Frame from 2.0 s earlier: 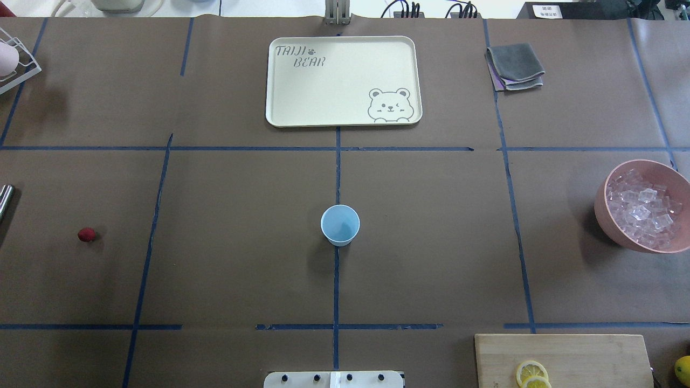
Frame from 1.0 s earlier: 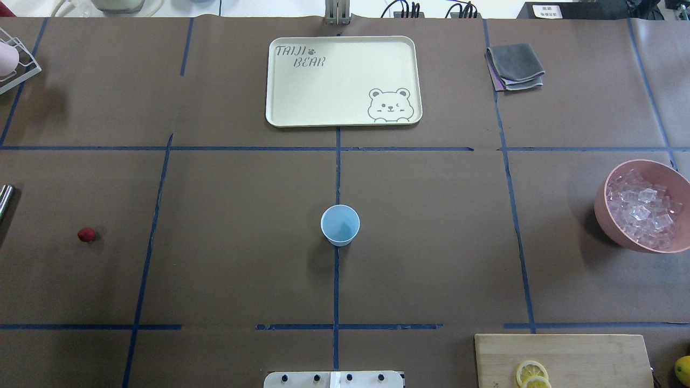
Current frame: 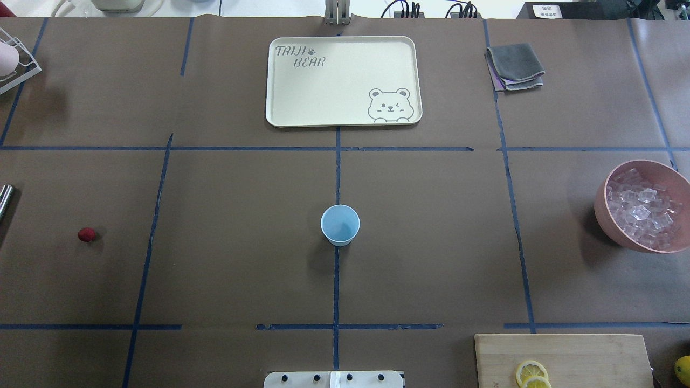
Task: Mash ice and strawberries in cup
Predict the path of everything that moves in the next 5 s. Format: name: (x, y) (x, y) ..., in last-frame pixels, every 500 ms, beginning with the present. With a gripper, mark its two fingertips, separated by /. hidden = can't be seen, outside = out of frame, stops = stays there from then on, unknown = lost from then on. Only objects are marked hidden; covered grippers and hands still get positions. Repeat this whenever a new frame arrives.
clear ice cube: (663, 222) (663, 222) (663, 222) (663, 222) (663, 222) (663, 222) (663, 222) (663, 222) (663, 224) (668, 217) (676, 205)
robot's right gripper: outside outside (689, 199)/outside (672, 212)/outside (662, 223)/outside (656, 226)/(684, 220) (651, 223)/(678, 217) (652, 224)/(677, 218) (652, 226)/(677, 221) (654, 225)/(669, 221) (662, 219)/(674, 216)

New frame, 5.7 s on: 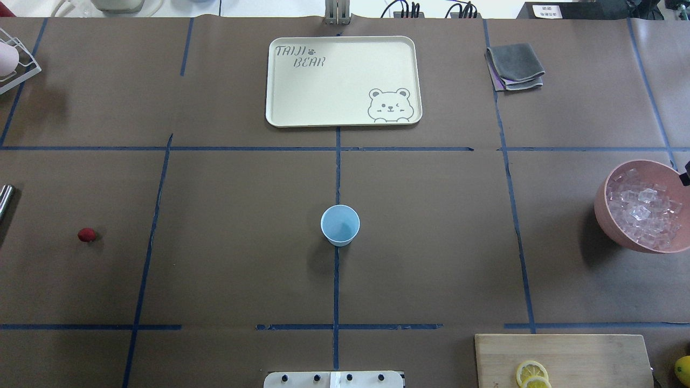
clear ice cube: (688, 186) (589, 142) (478, 167) (382, 198) (349, 215) (341, 222) (340, 226) (338, 228) stops
robot's right gripper: (676, 173)/(689, 170) (585, 135)/(599, 133) (452, 159)/(465, 158) (372, 199)/(385, 199) (345, 214)/(358, 214) (338, 222)/(350, 222) (334, 221)/(347, 221) (325, 220)/(355, 220) (316, 212)/(361, 212) (360, 177)/(409, 178) (475, 156)/(527, 157)

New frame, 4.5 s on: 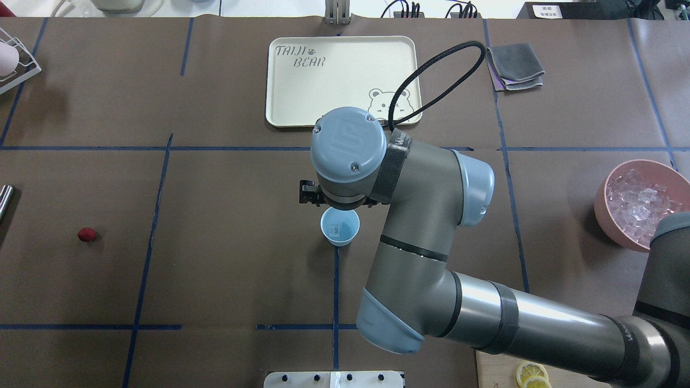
robot's right gripper: (354, 179)/(402, 181) (466, 156)/(518, 157) (582, 164)/(630, 163) (645, 189)/outside (651, 197)/outside (641, 205)/(688, 209) (632, 214)/(677, 216) (623, 208)/(659, 210) (621, 209)/(655, 213) (624, 213)/(657, 216) (626, 213)/(655, 216)

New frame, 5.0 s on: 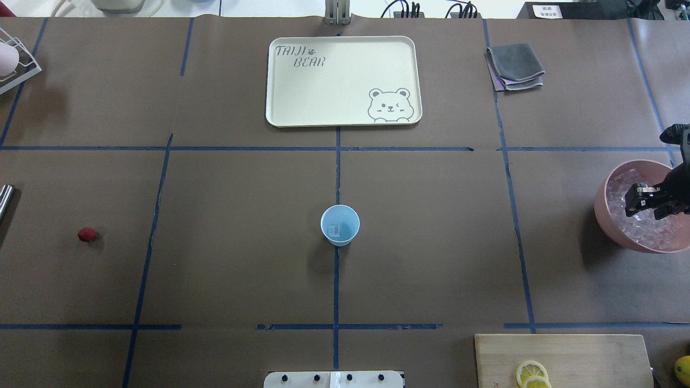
clear ice cube: (641, 214) (641, 214) (645, 212) (620, 186) (476, 164) (404, 191) (342, 224) (342, 229) stops
robot's right gripper: (626, 213)/(654, 216) (630, 212)/(645, 213) (636, 208)/(653, 209) (589, 174)/(606, 174) (468, 163)/(485, 163) (360, 196)/(376, 197) (335, 220)/(350, 220) (335, 226)/(350, 226) (329, 226)/(355, 226) (323, 209)/(370, 211) (405, 166)/(454, 171)

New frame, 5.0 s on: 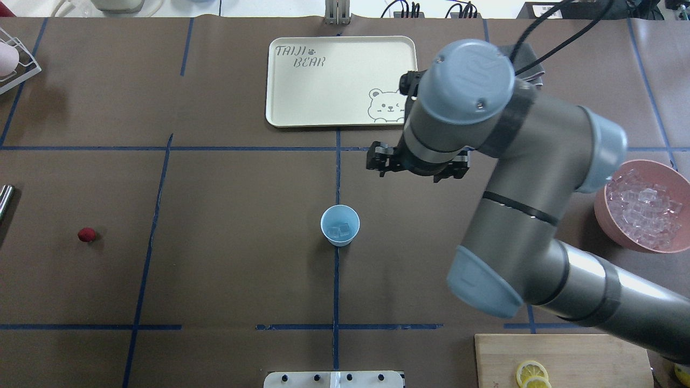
robot's right gripper: (410, 165)/(460, 170) (507, 149)/(559, 155) (609, 147)/(658, 152) (632, 158)/(680, 166) (632, 168)/(676, 174) (630, 187)/(670, 192) (637, 192)/(669, 195) (636, 193)/(666, 197) (634, 196)/(663, 199) (634, 196)/(660, 199) (639, 195)/(650, 196)

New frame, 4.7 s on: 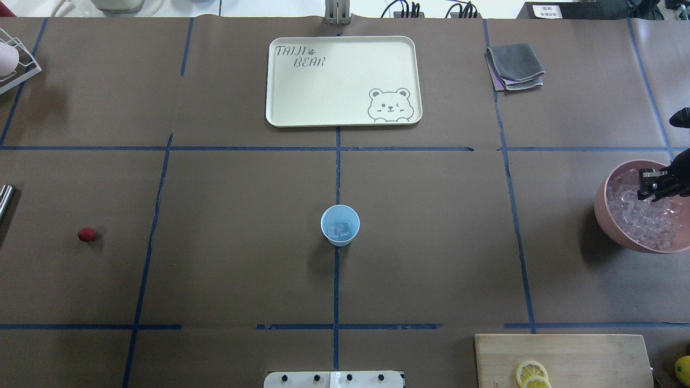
clear ice cube: (649, 199) (648, 196) (631, 174) (563, 168) (433, 203) hidden hidden hidden hidden (341, 234) (341, 234)
robot's right gripper: (638, 197)/(651, 198) (640, 190)/(650, 191) (612, 166)/(623, 166) (519, 160)/(530, 160) (422, 202)/(433, 202) (363, 227)/(373, 228) (338, 227)/(349, 228) (332, 223)/(342, 223) (331, 223)/(343, 223) (325, 222)/(348, 222) (312, 219)/(357, 220)

